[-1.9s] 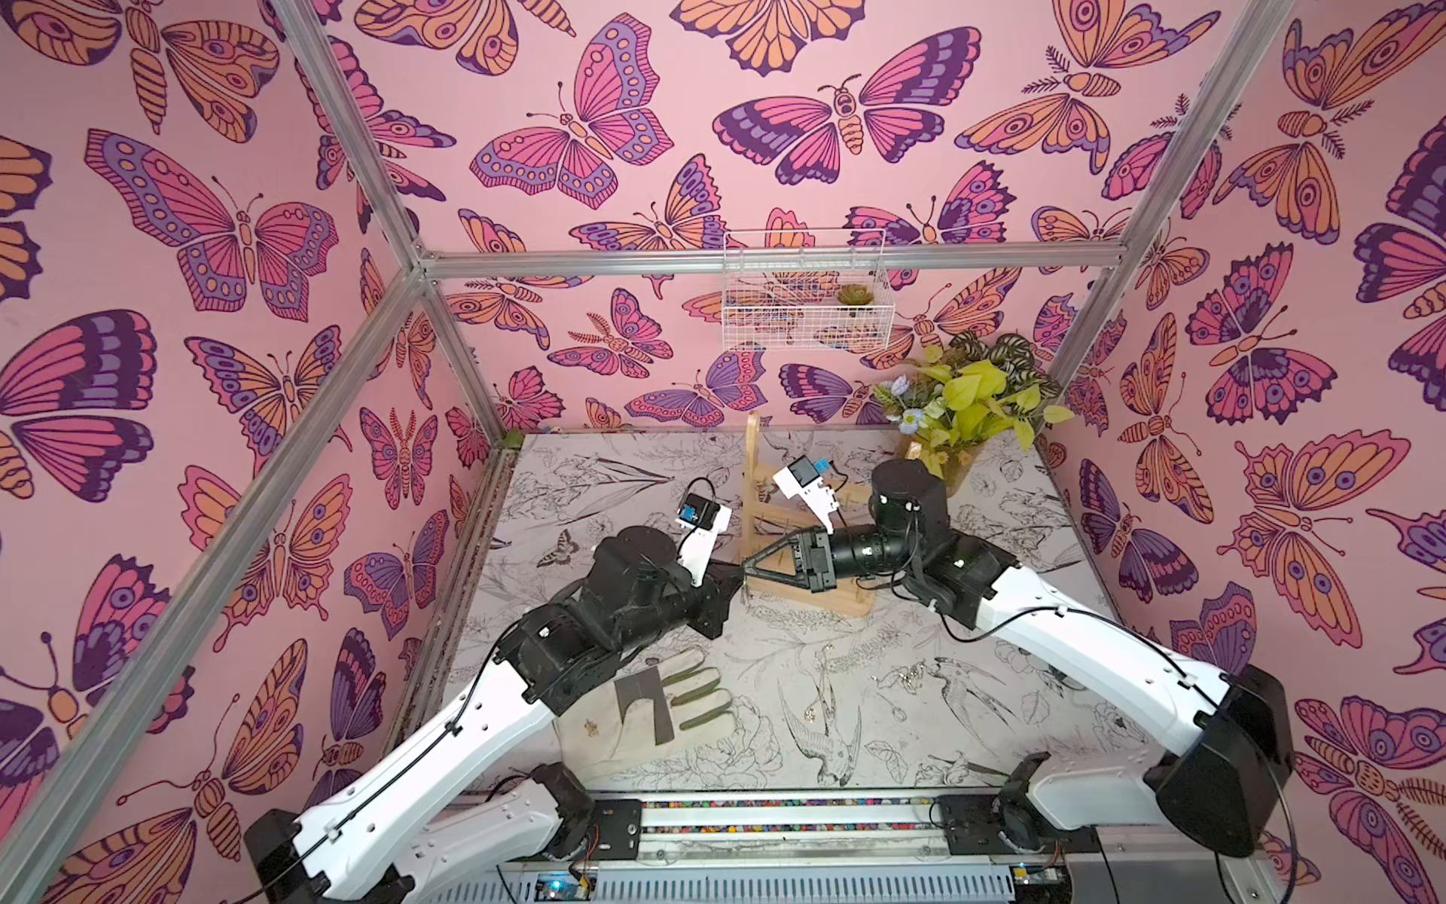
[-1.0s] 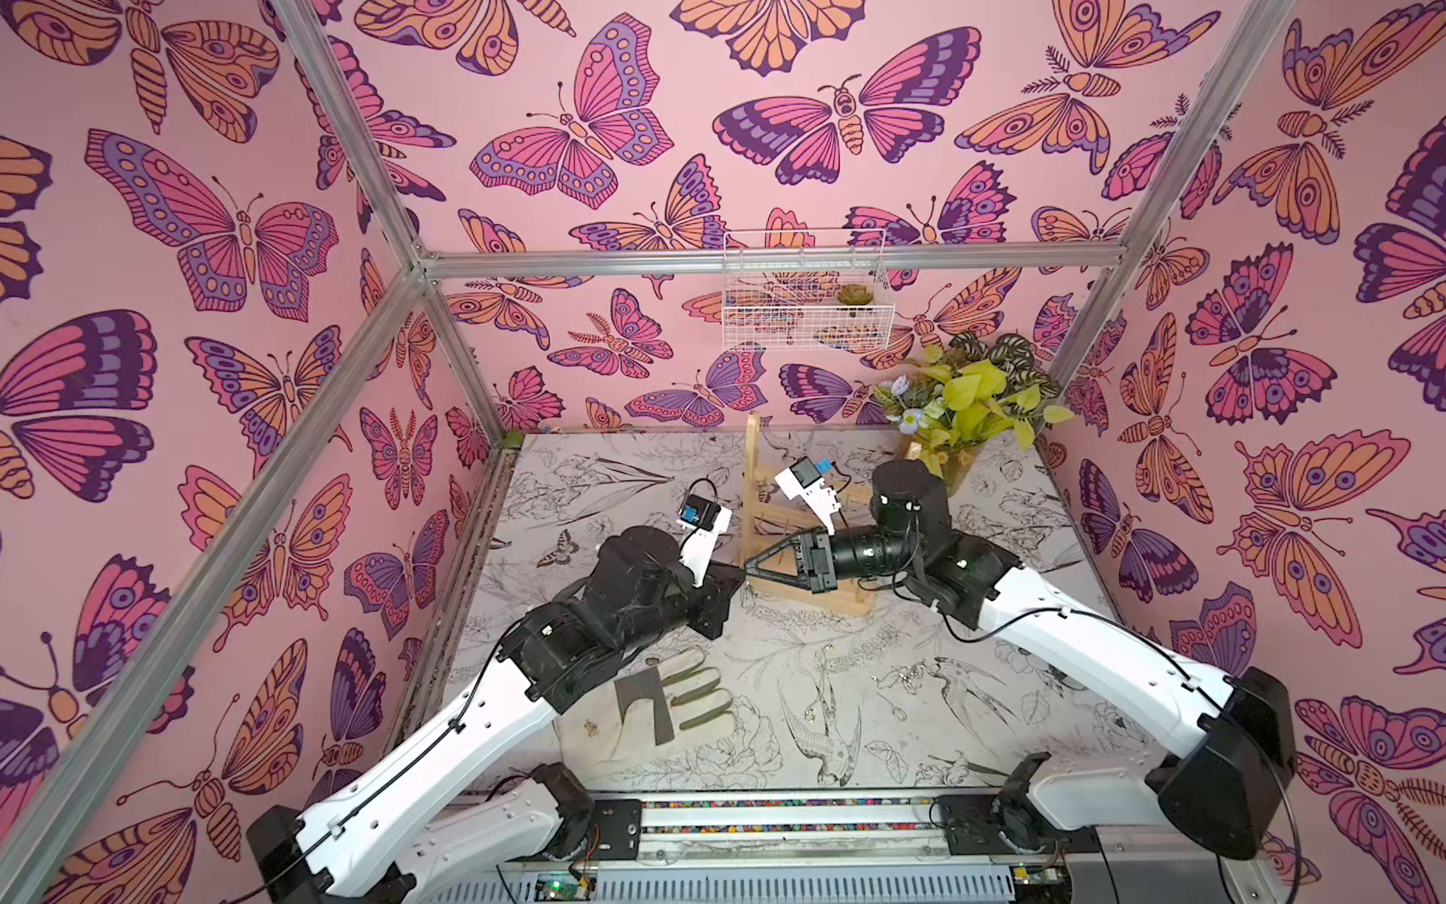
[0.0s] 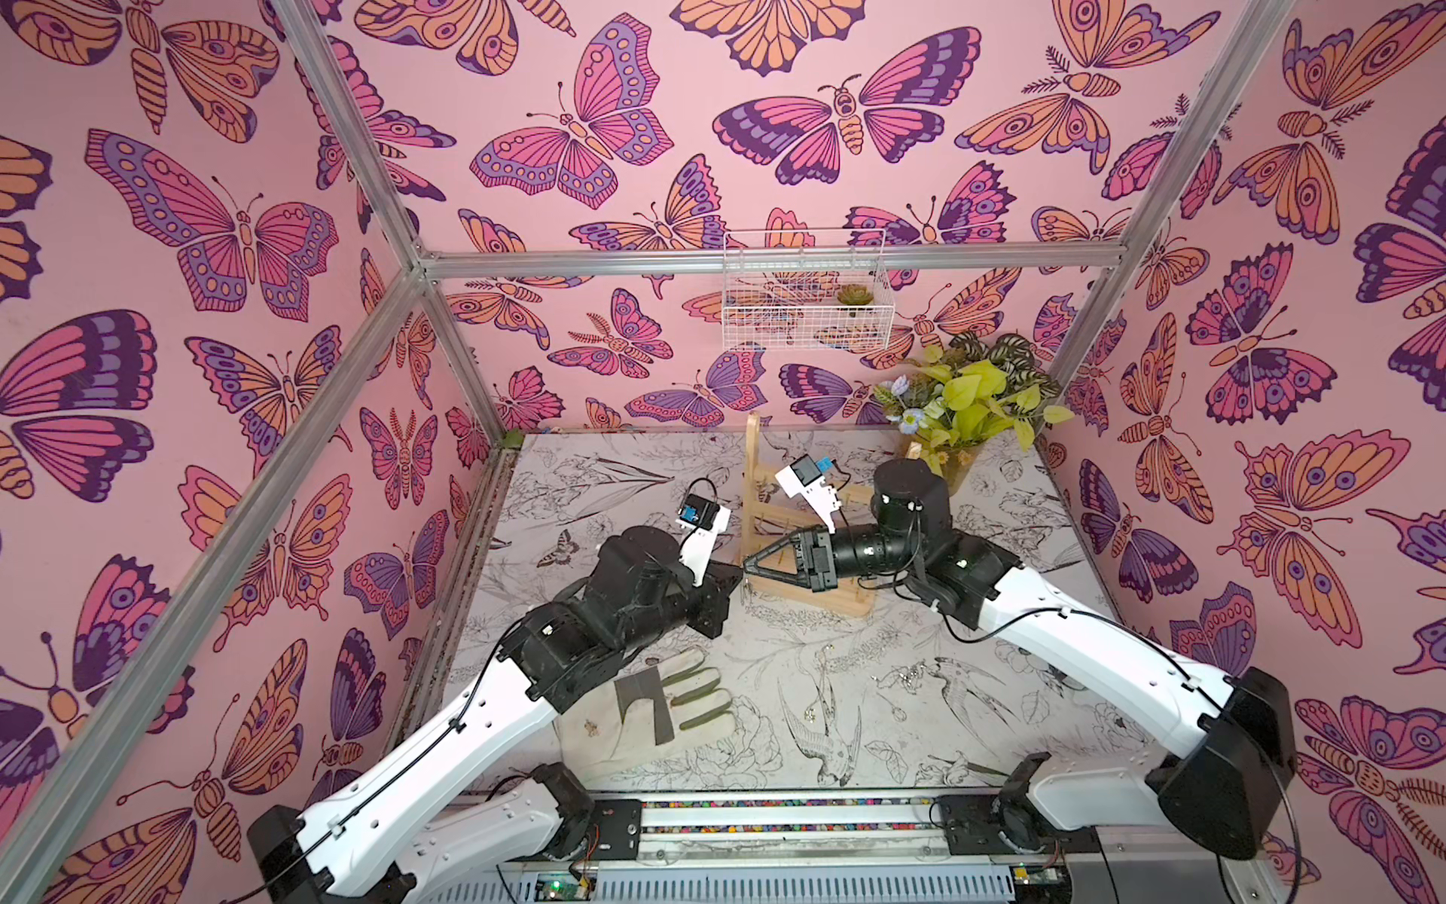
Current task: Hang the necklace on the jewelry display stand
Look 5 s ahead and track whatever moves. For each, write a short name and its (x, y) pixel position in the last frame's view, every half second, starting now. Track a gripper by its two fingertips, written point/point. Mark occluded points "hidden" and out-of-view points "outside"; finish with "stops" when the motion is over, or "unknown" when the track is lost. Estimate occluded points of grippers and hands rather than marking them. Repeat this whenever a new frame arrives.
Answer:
robot's left gripper: (739, 571)/(743, 573) (739, 570)/(742, 572) (740, 564)/(744, 566) (738, 566)/(744, 569) (738, 568)/(744, 571) (737, 567)/(744, 570) (733, 560)/(744, 565) (738, 561)/(742, 563) (723, 549)/(724, 549) (724, 527)/(725, 527) (735, 523)/(736, 523)

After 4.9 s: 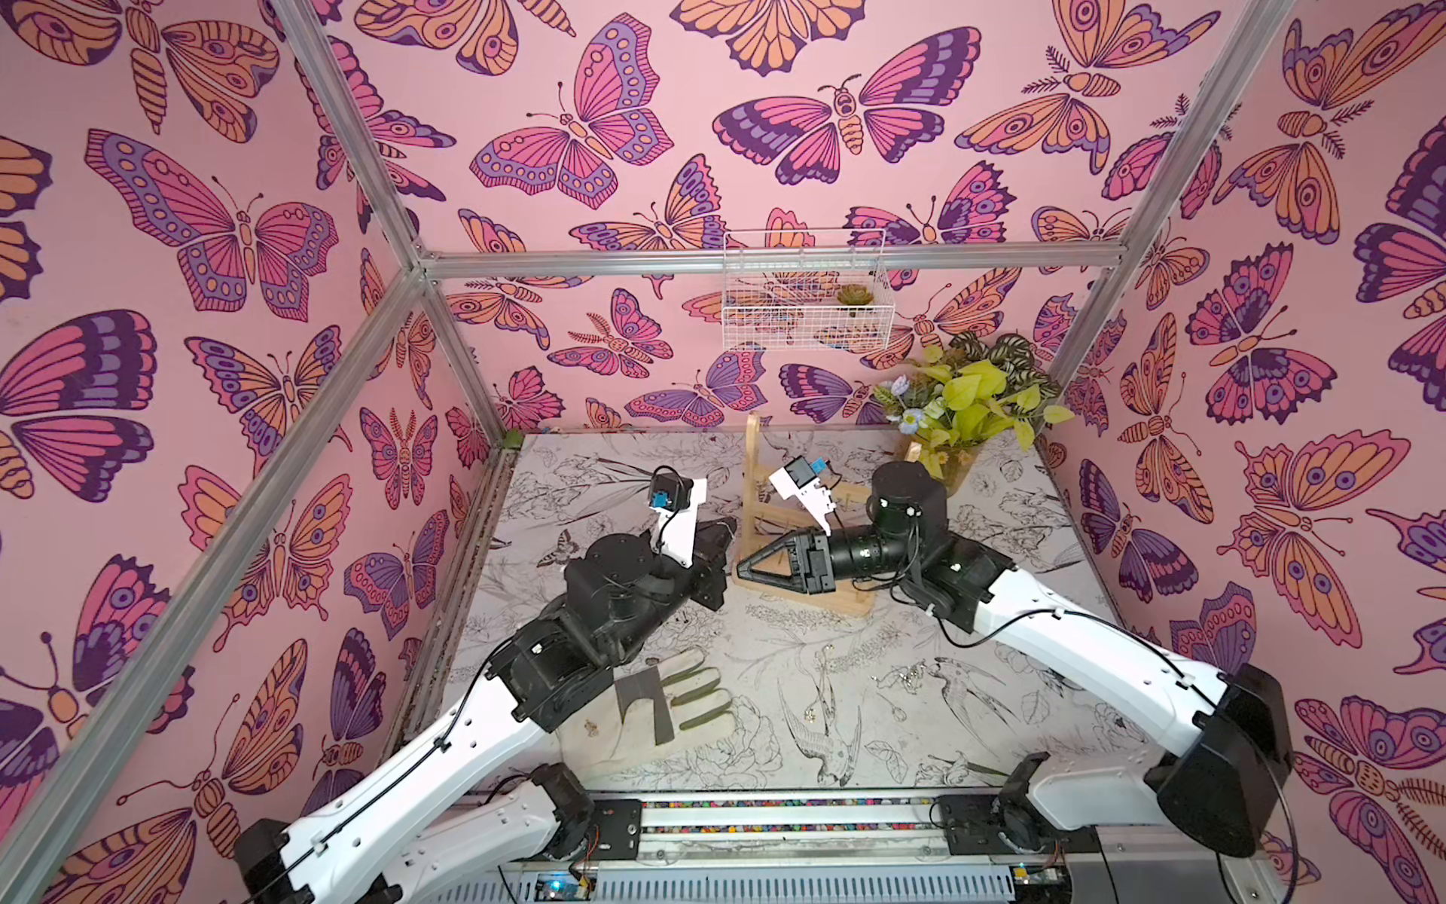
thin chain necklace: (739, 585) (757, 574) (764, 581) (764, 586) (759, 598) (756, 602) (763, 597) (760, 600) (750, 605) (752, 585) (767, 562)
robot's left gripper: (734, 522)/(735, 522) (761, 531)/(762, 531) (756, 550)/(757, 551) (759, 549)/(760, 550) (766, 550)/(766, 551) (770, 552)/(770, 552) (769, 553)/(770, 553) (771, 549)/(771, 550) (774, 549)/(774, 549) (765, 544)/(766, 545) (761, 551)/(764, 555)
robot's right gripper: (739, 572)/(740, 569) (759, 555)/(761, 552) (765, 557)/(767, 553) (763, 564)/(764, 560) (750, 585)/(751, 582) (752, 592)/(753, 586) (761, 576)/(762, 570) (752, 585)/(752, 577) (737, 591)/(739, 584) (742, 572)/(742, 572) (780, 535)/(780, 535)

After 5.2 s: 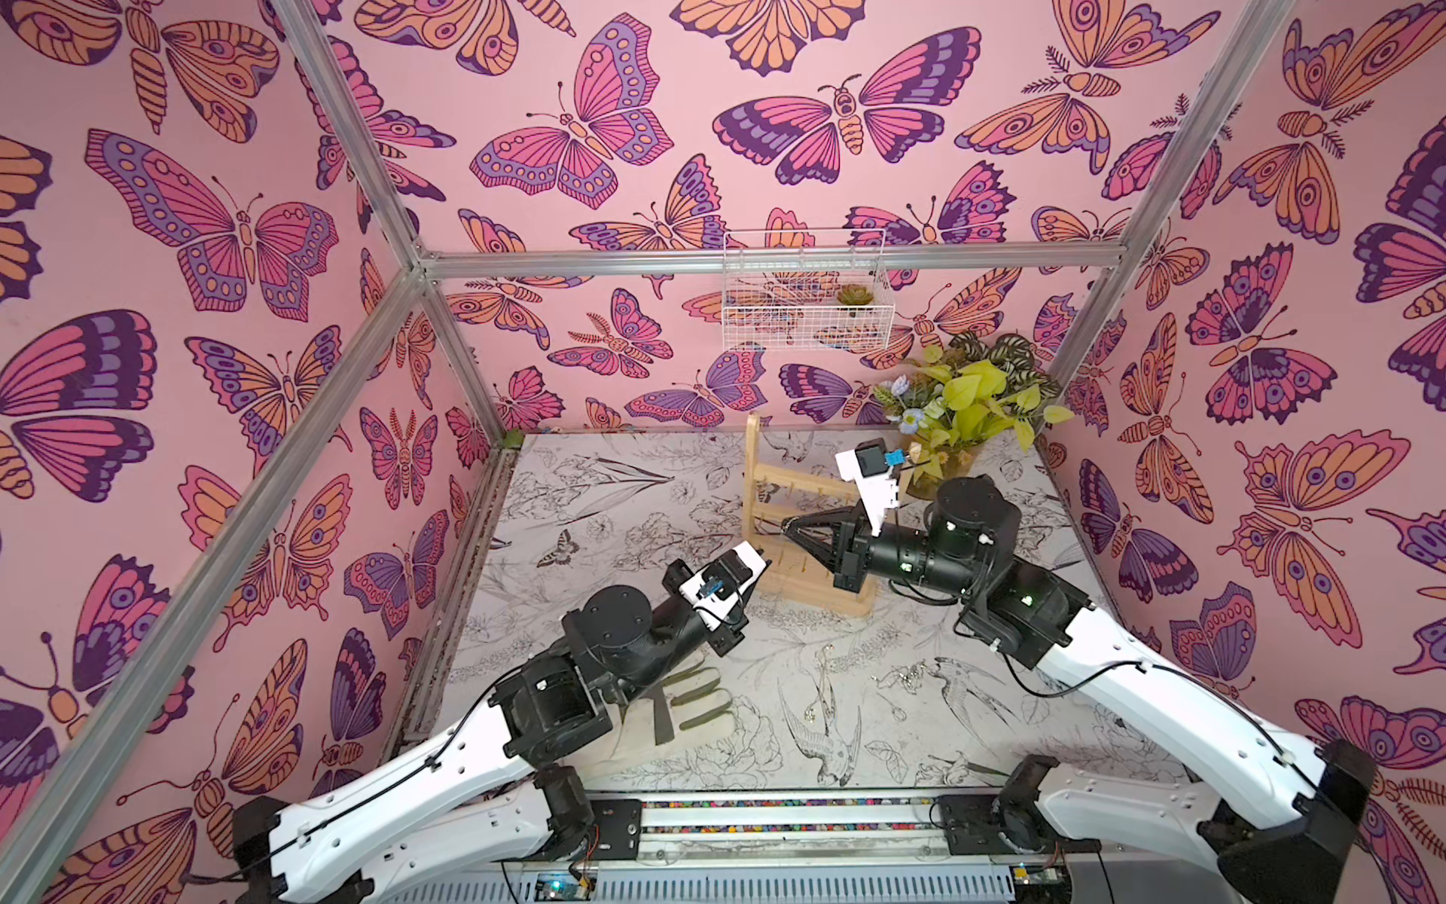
robot's left gripper: (762, 553)/(769, 561) (760, 537)/(779, 555) (762, 531)/(779, 546) (761, 528)/(776, 541) (759, 518)/(760, 519) (753, 513)/(754, 513) (758, 500)/(759, 500) (764, 492)/(765, 492) (770, 481)/(770, 482) stops

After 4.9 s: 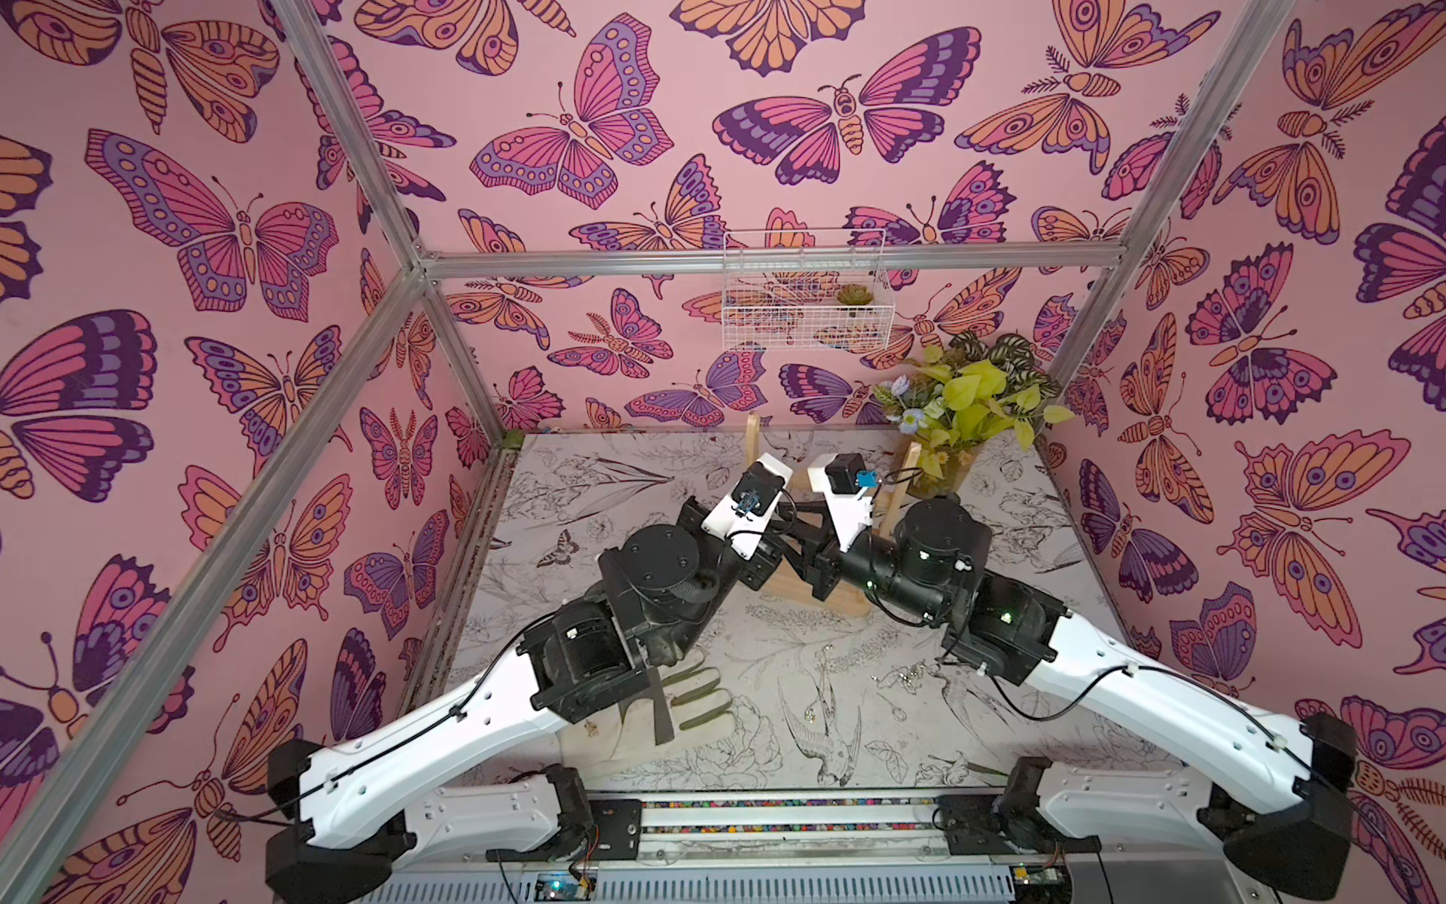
robot's left gripper: (774, 480)/(775, 481) (777, 477)/(778, 478) (769, 476)/(770, 476) (725, 487)/(726, 487) (708, 470)/(709, 470) (727, 468)/(727, 468) (732, 462)/(733, 463) stops
robot's right gripper: (761, 523)/(774, 509) (761, 516)/(775, 504) (773, 502)/(774, 502) (771, 486)/(771, 486) (751, 495)/(752, 495) (762, 475)/(763, 474) stops

